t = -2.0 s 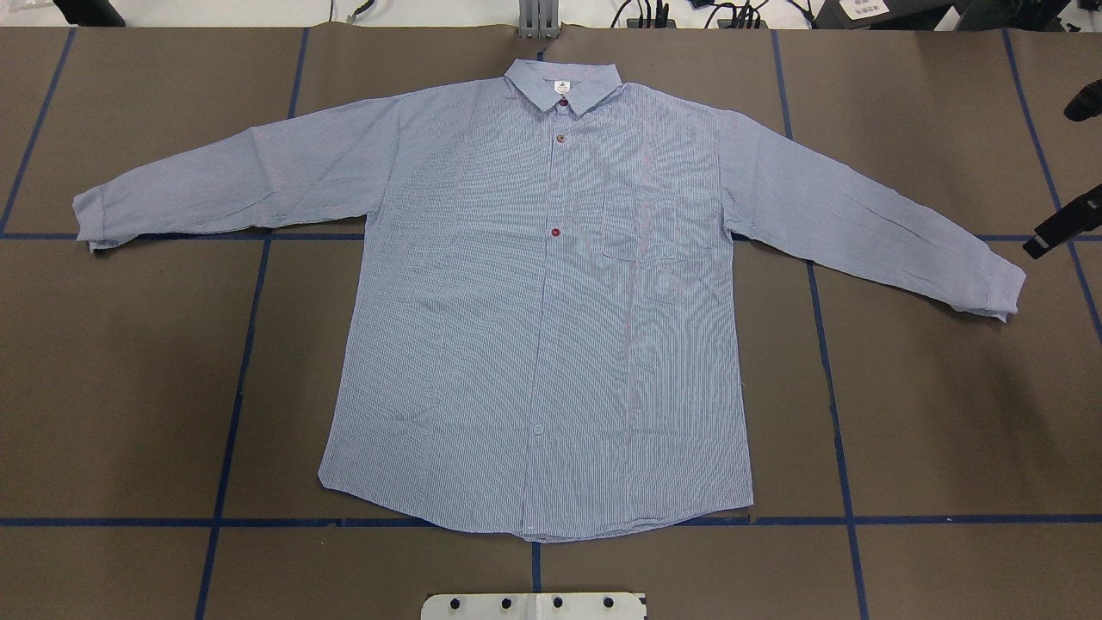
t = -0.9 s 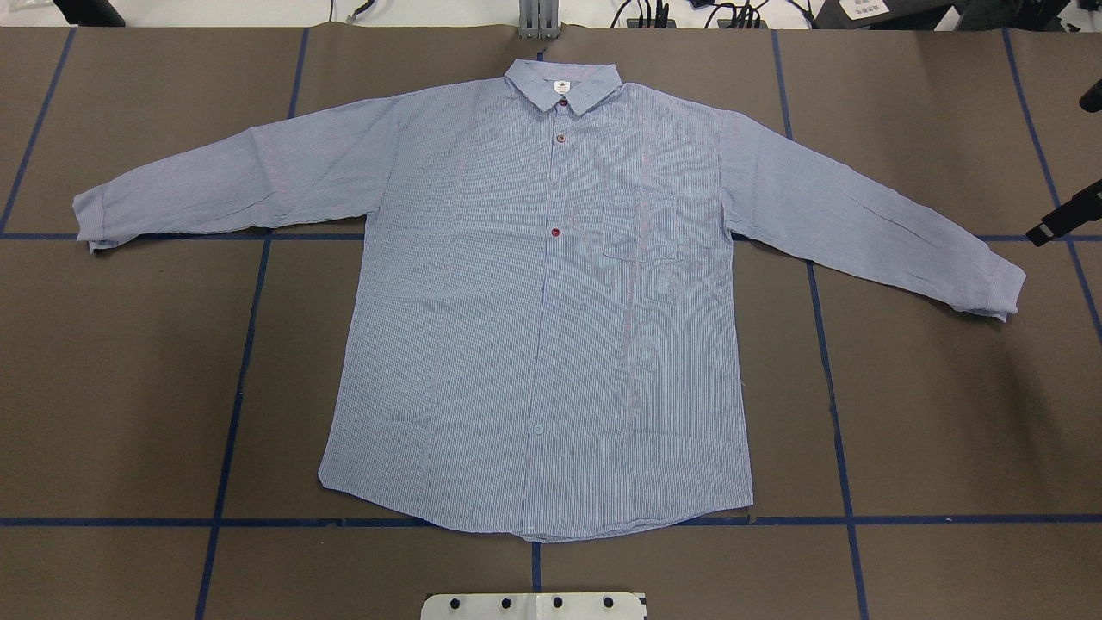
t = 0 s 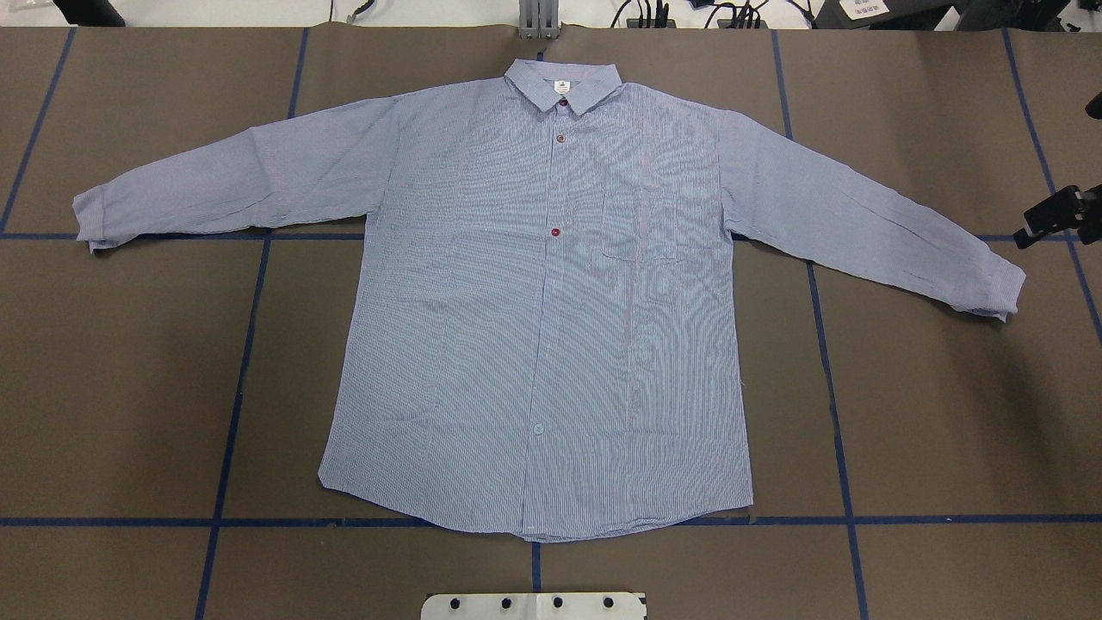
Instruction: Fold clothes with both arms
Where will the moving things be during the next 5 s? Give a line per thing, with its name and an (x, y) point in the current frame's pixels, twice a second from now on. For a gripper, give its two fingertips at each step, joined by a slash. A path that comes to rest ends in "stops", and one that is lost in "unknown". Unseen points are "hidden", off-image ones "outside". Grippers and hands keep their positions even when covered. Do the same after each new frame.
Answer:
light blue striped shirt: (548, 284) (548, 284) (548, 284) (548, 284) (548, 284) (548, 284) (548, 284) (546, 285) (545, 286) (534, 287) (521, 289)
robot's right gripper: (1019, 243)/(1078, 238) (980, 254)/(1040, 271) (988, 276)/(1046, 296) (976, 294)/(1034, 314) (975, 299)/(1029, 317) (976, 299)/(1028, 317) (979, 301)/(1028, 319) (990, 308)/(1005, 314) (971, 283)/(972, 283) (824, 204)/(826, 204) (643, 182)/(645, 182)

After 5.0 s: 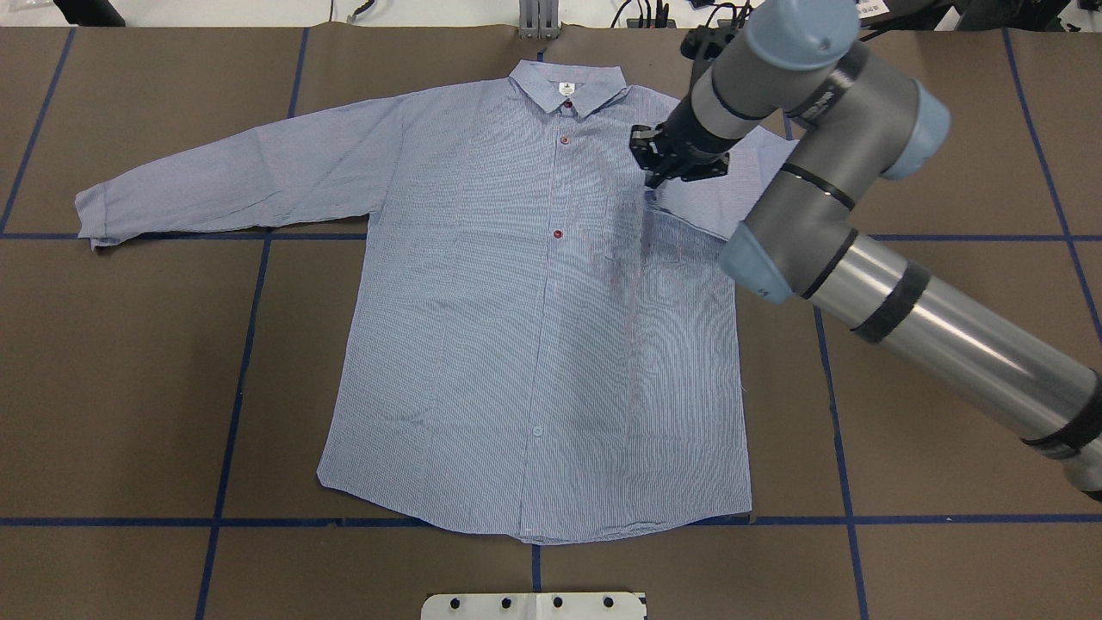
robot's left gripper: outside outside outside outside outside outside outside/(12, 147) (33, 169)/(77, 177) (40, 172)/(87, 183) (39, 185)/(89, 193) (43, 209)/(91, 210)
robot's right gripper: (651, 182)/(653, 182) (528, 176)/(530, 176) (487, 181)/(489, 181) (473, 192)/(477, 193) (451, 179)/(492, 189) (440, 137)/(506, 163) (561, 115)/(625, 144) (637, 143)/(701, 170) (655, 155)/(719, 181) (661, 157)/(724, 184) (665, 157)/(729, 184)

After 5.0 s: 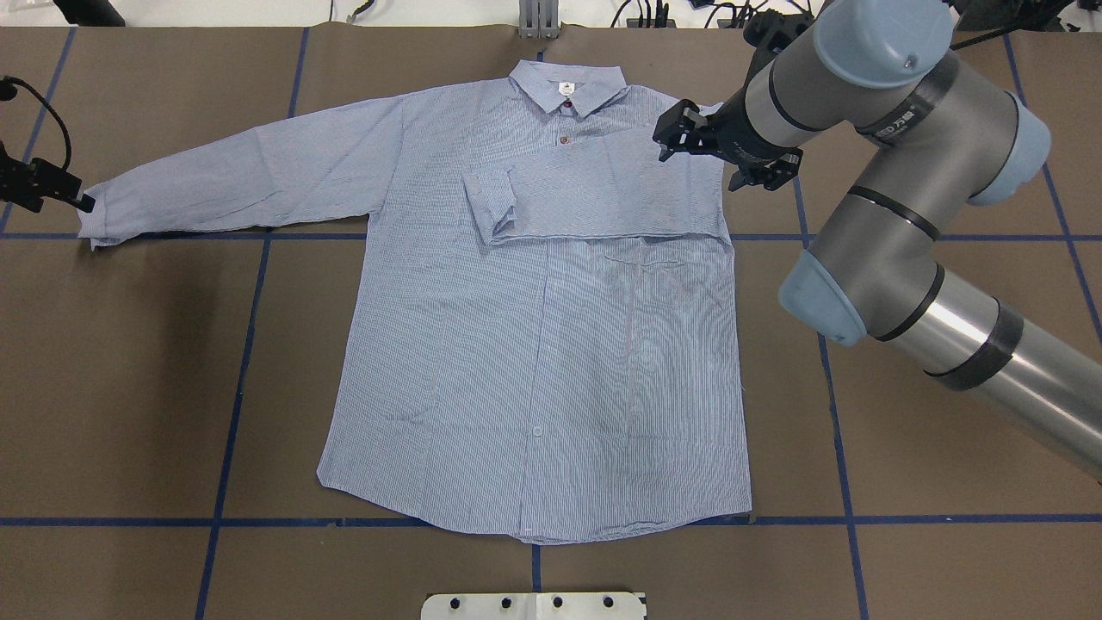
light blue striped shirt: (508, 296) (508, 296) (508, 296) (508, 296) (508, 296) (514, 296) (522, 298) (532, 302) (545, 309) stops
robot's left gripper: (43, 208)/(91, 209) (48, 224)/(93, 223) (68, 236)/(108, 236) (76, 242)/(105, 242) (96, 240)/(96, 240) (129, 199)/(129, 199) (231, 123)/(232, 123) (395, 123)/(396, 122) (531, 156)/(532, 156) (604, 193)/(605, 193) (622, 212)/(623, 212)
robot's right gripper: (665, 157)/(728, 184) (672, 161)/(736, 188) (674, 161)/(738, 188) (674, 162)/(738, 188) (678, 162)/(742, 189) (685, 165)/(749, 192) (724, 183)/(788, 206) (792, 180)/(858, 200) (841, 177)/(907, 198) (862, 176)/(927, 198) (868, 175)/(933, 198)

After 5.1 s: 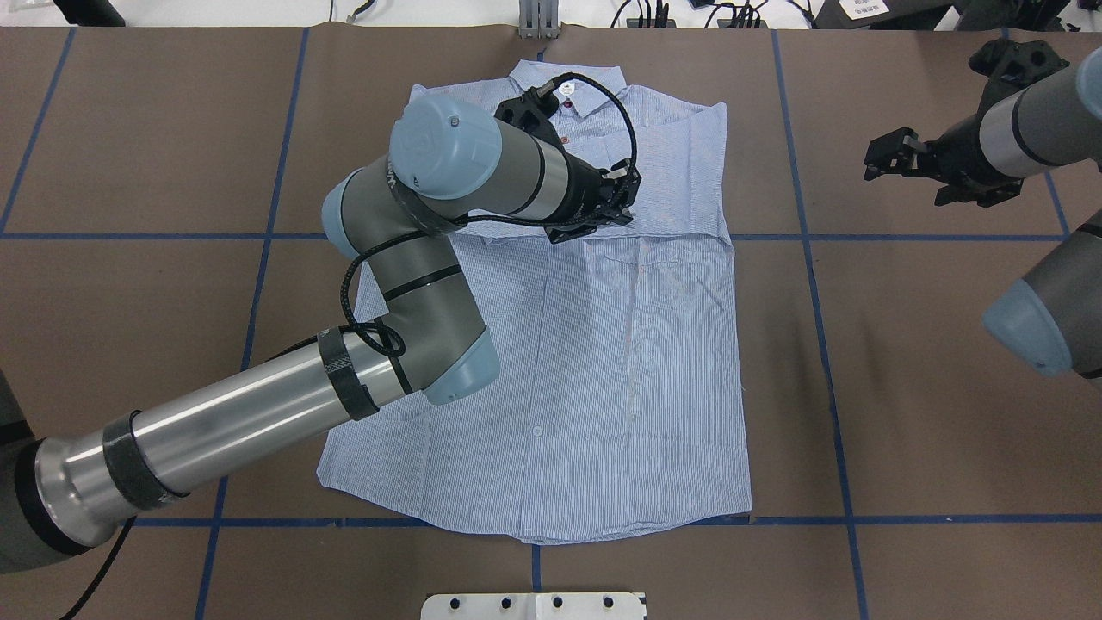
robot's left gripper: (626, 217)/(627, 216) (645, 246)/(675, 227) (639, 252)/(693, 217) (536, 260)/(588, 238) (445, 250)/(495, 237) (435, 249)/(485, 236) (435, 250)/(485, 236) (435, 249)/(484, 236) (434, 250)/(483, 236) (431, 251)/(481, 237) (368, 284)/(416, 267)
robot's right gripper: (869, 174)/(935, 196) (881, 171)/(946, 195) (878, 174)/(943, 200) (789, 240)/(851, 271) (703, 366)/(758, 405) (695, 444)/(747, 480) (712, 467)/(765, 504) (712, 482)/(763, 518) (718, 490)/(754, 515) (735, 500)/(737, 501) (743, 500)/(744, 501)

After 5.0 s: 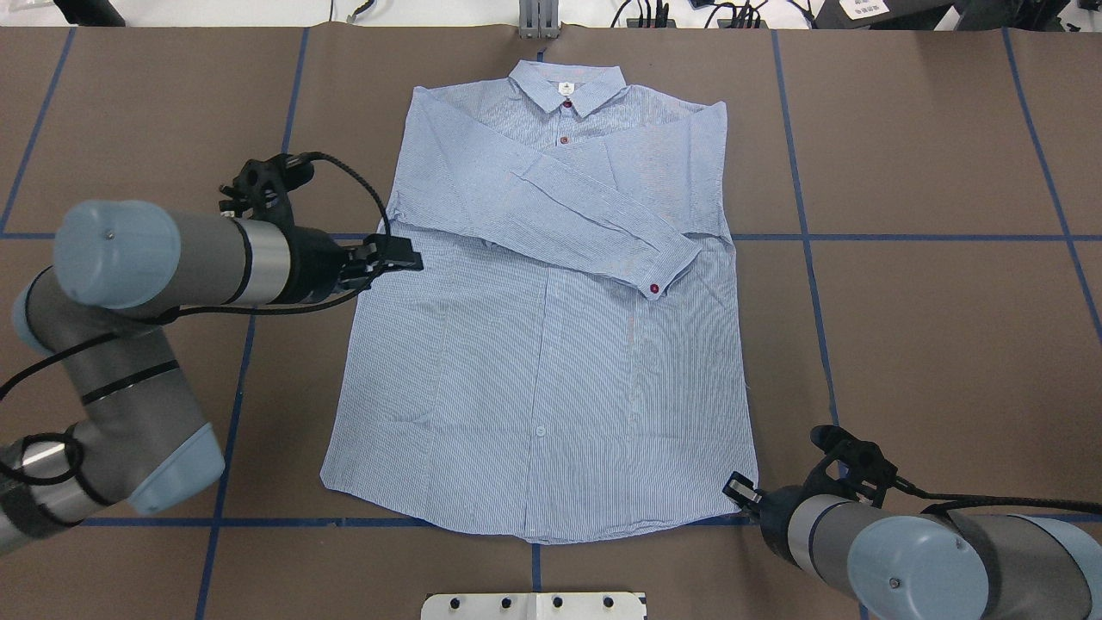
light blue striped shirt: (551, 315) (551, 315) (551, 315) (551, 315) (551, 315) (551, 315) (551, 315) (553, 332) (550, 337) (548, 317) (546, 281)
robot's left gripper: (374, 280)/(422, 263) (293, 381)/(343, 367) (304, 443)/(353, 428) (314, 465)/(359, 451) (318, 472)/(358, 459) (331, 470)/(348, 464) (346, 466)/(347, 465) (347, 490)/(348, 490) (345, 501)/(346, 500) (335, 393)/(336, 393) (351, 264)/(352, 264)
robot's right gripper: (743, 500)/(744, 500) (744, 500)/(745, 501) (744, 500)/(745, 500) (744, 500)/(746, 501) (744, 500)/(746, 501) (744, 500)/(746, 501) (745, 499)/(746, 500) (760, 501)/(761, 502) (753, 489)/(754, 489) (733, 395)/(734, 395) (730, 273)/(731, 274)

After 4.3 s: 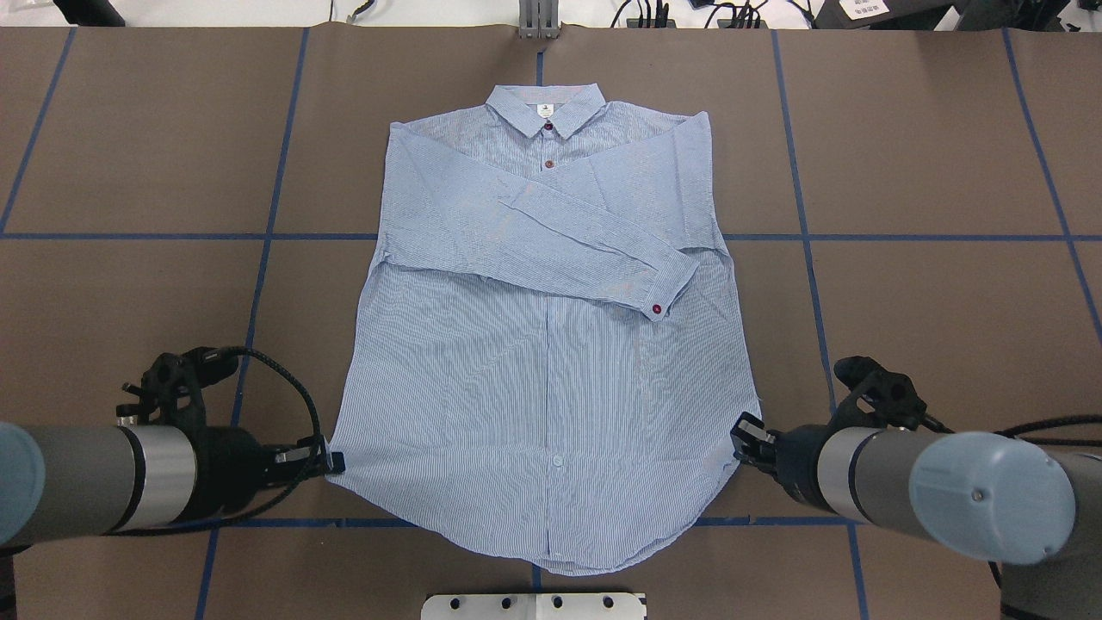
light blue striped shirt: (549, 334) (547, 298) (545, 261) (543, 225) (544, 215) stops
robot's left gripper: (340, 460)/(341, 460) (353, 324)/(354, 323) (336, 220)/(337, 219) (331, 197)/(333, 196) (348, 175)/(349, 174) (361, 149)/(362, 148) (362, 147)/(364, 146) (336, 129)/(359, 118) (338, 111)/(362, 99) stops
robot's right gripper: (741, 450)/(742, 451) (732, 327)/(733, 328) (740, 218)/(741, 219) (743, 163)/(744, 164) (716, 137)/(716, 138) (714, 133)/(714, 134) (713, 139)/(720, 145) (691, 108)/(725, 141) (699, 162)/(736, 196) (727, 252)/(767, 283) (715, 279)/(752, 305)

